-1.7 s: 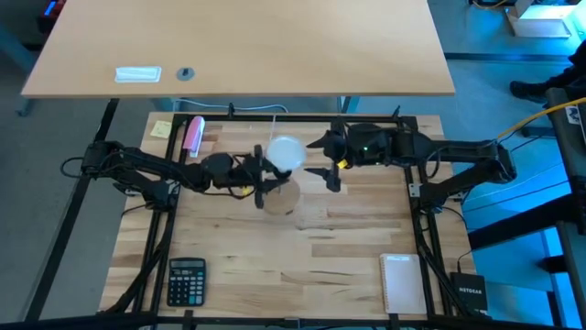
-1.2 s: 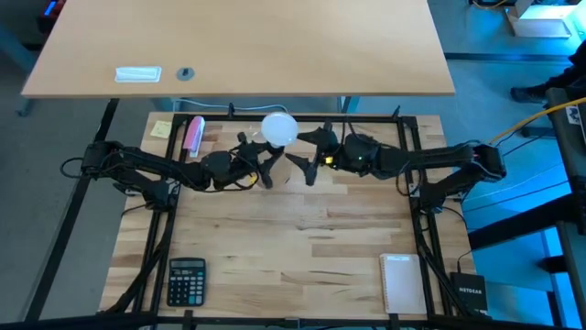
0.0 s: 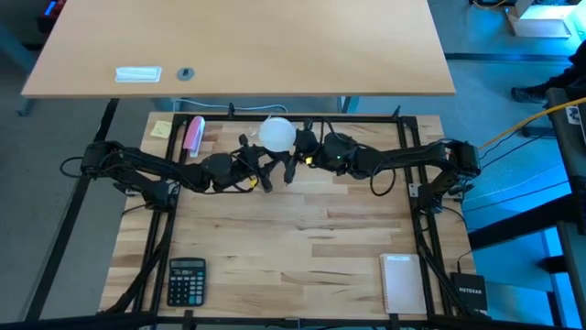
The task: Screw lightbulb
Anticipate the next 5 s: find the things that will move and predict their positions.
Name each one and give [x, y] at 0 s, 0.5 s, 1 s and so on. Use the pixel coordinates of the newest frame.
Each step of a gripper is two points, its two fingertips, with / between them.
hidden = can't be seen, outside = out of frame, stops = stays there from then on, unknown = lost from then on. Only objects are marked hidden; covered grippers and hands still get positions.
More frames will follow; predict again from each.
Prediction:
white light bulb: [277, 136] [286, 172] [287, 175] [286, 170] [284, 158] [277, 124] [278, 124] [280, 126] [281, 158] [283, 173] [283, 174]
lamp with black socket and round wooden base: [273, 172] [274, 208] [275, 212] [277, 208] [278, 198] [275, 163] [275, 163] [275, 164] [276, 196] [274, 211] [273, 212]
robot's left gripper: [280, 149]/[284, 157] [288, 195]/[286, 203] [288, 197]/[285, 205] [288, 196]/[285, 204] [289, 179]/[289, 187] [279, 141]/[283, 148] [278, 140]/[282, 146] [278, 142]/[283, 149] [287, 163]/[289, 171] [286, 196]/[282, 203] [287, 194]/[283, 202]
robot's right gripper: [267, 145]/[271, 136] [277, 193]/[273, 183] [278, 195]/[273, 185] [276, 194]/[269, 170] [291, 175]/[291, 151] [292, 153]/[301, 131] [269, 140]/[282, 122] [270, 136]/[278, 124] [270, 162]/[271, 152] [280, 193]/[275, 183] [281, 194]/[275, 185]

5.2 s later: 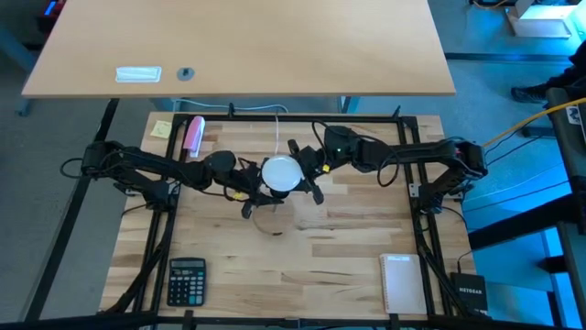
white light bulb: [281, 174] [284, 169] [281, 146] [276, 126] [275, 131] [282, 158] [287, 174] [285, 173] [285, 167] [284, 144] [279, 120]
lamp with black socket and round wooden base: [274, 211] [277, 206] [275, 179] [271, 164] [270, 168] [267, 195] [267, 211] [270, 209] [273, 204] [272, 183] [269, 159]
robot's left gripper: [287, 193]/[284, 201] [288, 187]/[286, 196] [285, 156]/[287, 164] [274, 137]/[279, 144] [276, 142]/[281, 149] [287, 173]/[287, 181] [284, 196]/[280, 204] [285, 191]/[282, 200] [285, 190]/[283, 198] [286, 163]/[286, 171] [272, 132]/[277, 139]
robot's right gripper: [278, 190]/[273, 181] [278, 190]/[272, 165] [299, 161]/[305, 139] [268, 140]/[280, 121] [267, 136]/[274, 124] [270, 173]/[268, 162] [278, 193]/[272, 182] [274, 186]/[270, 175] [281, 187]/[277, 161] [300, 156]/[309, 133] [274, 141]/[287, 121]

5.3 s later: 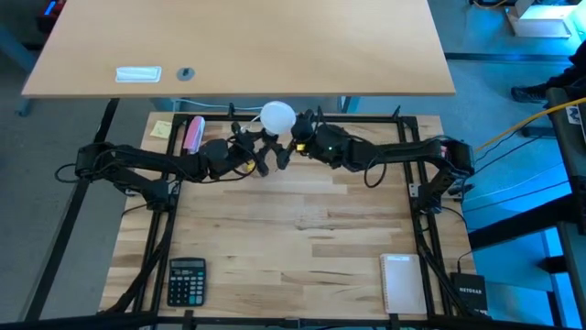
white light bulb: [277, 119] [278, 127] [275, 154] [287, 169] [296, 162] [297, 170] [302, 171] [320, 178] [340, 205] [351, 214] [351, 216]
lamp with black socket and round wooden base: [268, 158] [270, 164] [275, 189] [266, 203] [274, 187] stops
robot's left gripper: [271, 133]/[276, 140] [272, 135]/[277, 142] [284, 178]/[282, 185] [281, 189]/[278, 197] [287, 166]/[287, 174] [288, 172]/[288, 180] [287, 165]/[287, 180] [268, 151]/[269, 169] [264, 147]/[266, 165] [265, 153]/[266, 171] [266, 154]/[266, 172]
robot's right gripper: [263, 136]/[276, 117] [266, 130]/[272, 120] [271, 175]/[269, 164] [280, 187]/[274, 178] [294, 173]/[293, 163] [296, 183]/[296, 172] [303, 182]/[303, 172] [319, 190]/[321, 182] [341, 216]/[346, 211] [357, 226]/[362, 221] [355, 228]/[363, 221]

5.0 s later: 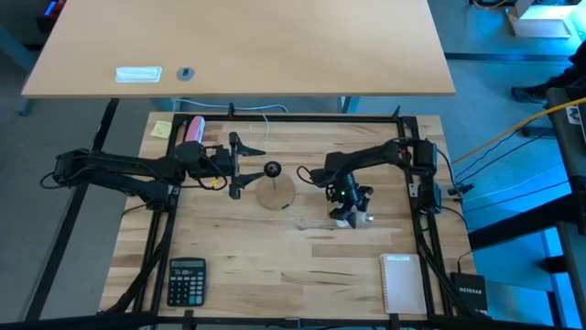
white light bulb: [351, 216] [353, 224] [346, 223] [346, 222] [347, 222] [347, 222] [349, 225] [345, 217] [335, 210] [332, 210] [326, 210]
robot's left gripper: [266, 154]/[266, 172] [266, 154]/[266, 172] [266, 155]/[267, 173] [266, 154]/[267, 172] [266, 156]/[267, 173] [266, 157]/[267, 174] [266, 158]/[267, 175] [267, 166]/[268, 184] [283, 197]/[282, 210] [316, 213]/[316, 221] [319, 210]/[319, 217]
robot's right gripper: [355, 228]/[363, 221] [353, 231]/[363, 223] [356, 227]/[364, 219] [358, 221]/[366, 210] [353, 240]/[363, 230] [348, 242]/[358, 233] [354, 243]/[358, 240] [361, 239]/[365, 234] [352, 228]/[355, 223] [347, 231]/[350, 226] [346, 230]/[349, 225]

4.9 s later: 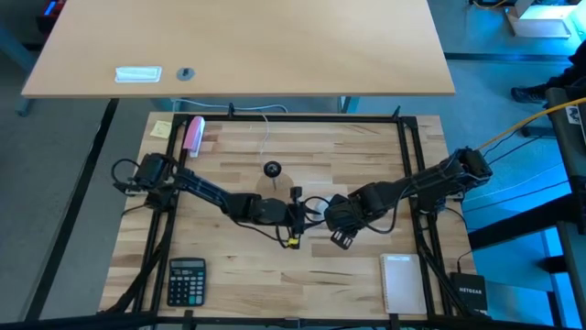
white light bulb: [328, 210] [320, 208] [314, 204] [314, 205] [313, 205] [323, 196] [333, 188] [334, 192] stops
robot's left gripper: [320, 213]/[320, 219] [318, 214]/[318, 221] [317, 218]/[317, 224] [312, 202]/[312, 209] [316, 217]/[316, 223] [312, 219]/[311, 226] [293, 217]/[292, 224] [293, 219]/[292, 226] [292, 218]/[291, 225] [255, 186]/[254, 188] [228, 173]/[228, 176]
robot's right gripper: [346, 231]/[349, 226] [339, 224]/[343, 219] [330, 213]/[334, 207] [337, 227]/[340, 222] [329, 213]/[333, 207] [342, 209]/[346, 204] [342, 192]/[346, 188] [338, 189]/[344, 184] [344, 188]/[355, 177] [344, 174]/[351, 156] [355, 175]/[360, 158]

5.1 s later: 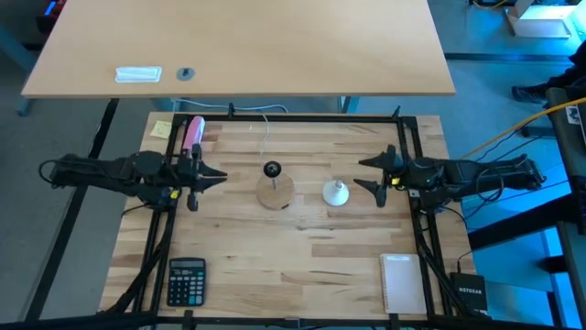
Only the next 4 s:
robot's right gripper: [354, 179]/[359, 162] [364, 188]/[364, 172] stops

